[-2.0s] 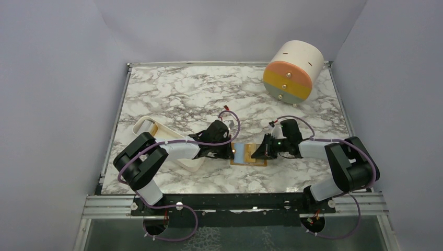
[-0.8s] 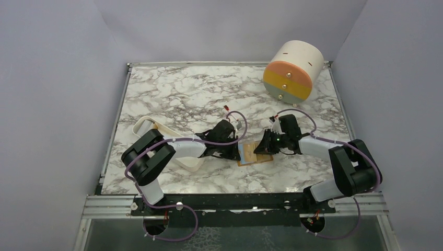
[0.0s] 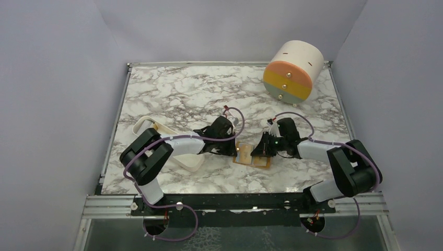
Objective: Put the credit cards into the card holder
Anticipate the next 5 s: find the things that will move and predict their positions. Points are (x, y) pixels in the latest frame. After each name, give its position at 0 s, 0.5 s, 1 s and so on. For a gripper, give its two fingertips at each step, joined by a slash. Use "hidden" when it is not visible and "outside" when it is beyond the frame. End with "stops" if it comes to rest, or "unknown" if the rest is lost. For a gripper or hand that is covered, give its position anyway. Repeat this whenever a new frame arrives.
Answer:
robot's left gripper: (236, 154)/(236, 154) (237, 150)/(244, 151) (236, 152)/(244, 153) (235, 146)/(243, 147) (236, 151)/(244, 152) (238, 152)/(245, 152) (234, 150)/(242, 151) (236, 151)/(244, 152) (237, 152)/(245, 153) (241, 153)/(248, 153) (247, 153)/(248, 154)

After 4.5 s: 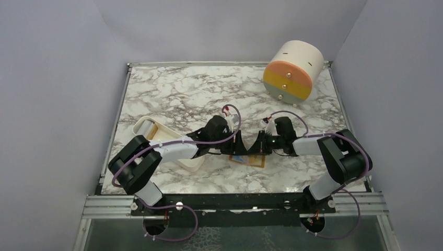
robot's left gripper: (241, 152)/(248, 153) (246, 153)/(248, 154) (251, 154)/(252, 154) (250, 154)/(255, 155) (238, 146)/(249, 148) (237, 146)/(247, 147) (238, 146)/(248, 146) (236, 147)/(246, 147) (241, 145)/(251, 145) (248, 145)/(251, 145) (251, 147)/(253, 147)

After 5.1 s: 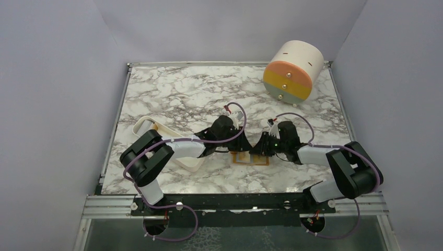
robot's left gripper: (250, 148)/(252, 148) (242, 146)/(251, 147) (239, 145)/(249, 147) (237, 143)/(247, 144) (237, 143)/(247, 144) (240, 142)/(250, 143) (247, 144)/(256, 144) (236, 142)/(246, 143) stops

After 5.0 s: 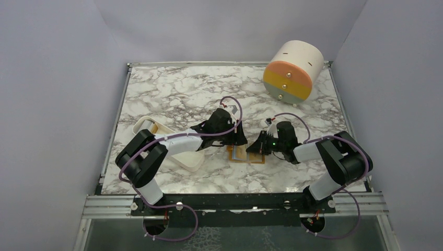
gold credit card: (242, 152) (242, 152) (243, 152) (248, 152) (251, 151) stops
gold card with black stripe: (151, 131) (151, 131) (151, 131) (151, 131) (151, 131) (151, 131) (151, 131) hidden (154, 139) stops
robot's left gripper: (236, 141)/(247, 142) (235, 142)/(246, 142) (237, 142)/(247, 143) (245, 146)/(254, 146) (250, 146)/(260, 147) (248, 143)/(258, 144) (212, 117)/(223, 119) (164, 116)/(175, 118) (148, 124)/(160, 126) (141, 125)/(152, 127) (139, 127)/(150, 130)
robot's right gripper: (247, 150)/(247, 150) (247, 150)/(247, 150) (247, 150)/(247, 150) (245, 150)/(246, 150) (249, 147)/(251, 148) (259, 143)/(263, 144) (257, 144)/(261, 145) (249, 146)/(253, 146) (247, 147)/(251, 148) stops

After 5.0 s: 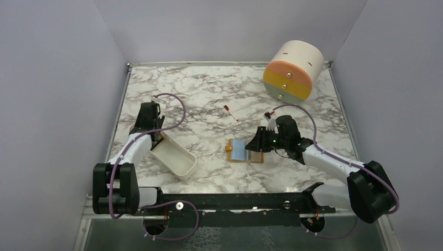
white oblong tray: (165, 148) (163, 148) (163, 147) (163, 147) (166, 145) (168, 144) (169, 143) stops
robot's left gripper: (139, 127)/(150, 130) (138, 124)/(148, 127) (139, 124)/(147, 127) (139, 123)/(147, 126) (139, 122)/(147, 124) (143, 121)/(152, 123) (144, 122)/(153, 124) (145, 123)/(155, 125) (144, 125)/(151, 127) (145, 124)/(150, 125) (150, 125)/(150, 125)
robot's right gripper: (246, 147)/(250, 147) (246, 148)/(250, 147) (233, 148)/(237, 148) (202, 154)/(208, 155) (193, 154)/(197, 155) (196, 147)/(198, 147) (203, 143)/(204, 142) stops

